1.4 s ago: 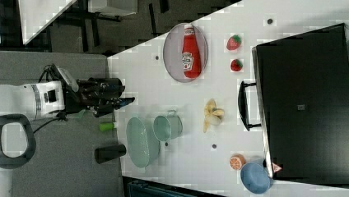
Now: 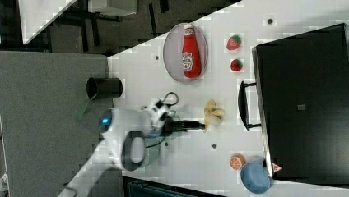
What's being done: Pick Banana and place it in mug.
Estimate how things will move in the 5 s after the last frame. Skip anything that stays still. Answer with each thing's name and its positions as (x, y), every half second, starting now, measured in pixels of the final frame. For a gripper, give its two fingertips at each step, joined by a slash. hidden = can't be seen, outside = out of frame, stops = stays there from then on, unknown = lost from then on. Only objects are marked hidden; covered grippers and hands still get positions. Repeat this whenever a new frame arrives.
peeled toy banana: (213, 115) (213, 115) (209, 116) (201, 119) (186, 121) (156, 121) (148, 123) (149, 127) (151, 130) (163, 128) (165, 127)
black robot gripper: (205, 126)/(198, 124) (216, 114)/(210, 112) (215, 113)/(210, 112) (207, 118)/(203, 117) (193, 121)/(189, 120) (163, 121)/(159, 120) (154, 124)/(151, 123) (154, 128)/(151, 127) (155, 130)/(151, 129) (158, 124)/(152, 123) (144, 118)/(135, 119)

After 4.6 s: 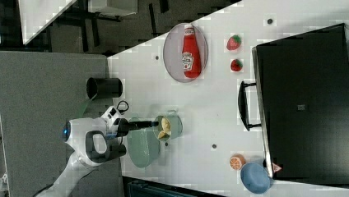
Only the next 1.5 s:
black robot gripper: (158, 124)/(152, 122) (142, 118)/(133, 118) (140, 124)/(126, 115) (140, 132)/(121, 112)

